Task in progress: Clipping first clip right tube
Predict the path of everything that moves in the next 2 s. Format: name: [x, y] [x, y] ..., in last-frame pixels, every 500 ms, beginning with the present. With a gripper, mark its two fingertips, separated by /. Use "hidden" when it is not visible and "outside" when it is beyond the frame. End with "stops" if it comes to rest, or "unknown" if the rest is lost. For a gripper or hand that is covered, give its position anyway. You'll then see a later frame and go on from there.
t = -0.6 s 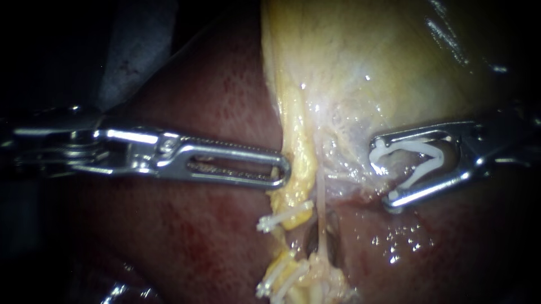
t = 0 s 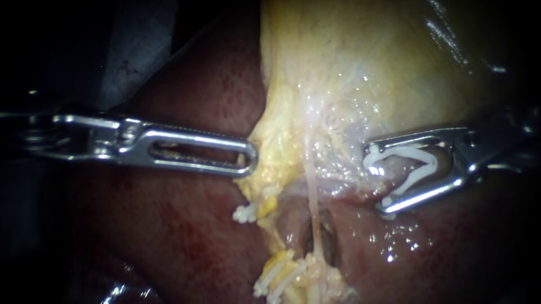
white surgical clip: [402, 173] [370, 216] [354, 229] [333, 233] [319, 234]
left gripper: [257, 160]/[252, 155] [244, 152]/[238, 148] [246, 155]/[239, 151] stops
right gripper: [365, 148]/[381, 213] [336, 190]/[348, 256] [323, 206]/[333, 265] [303, 211]/[311, 268] [291, 215]/[296, 265]

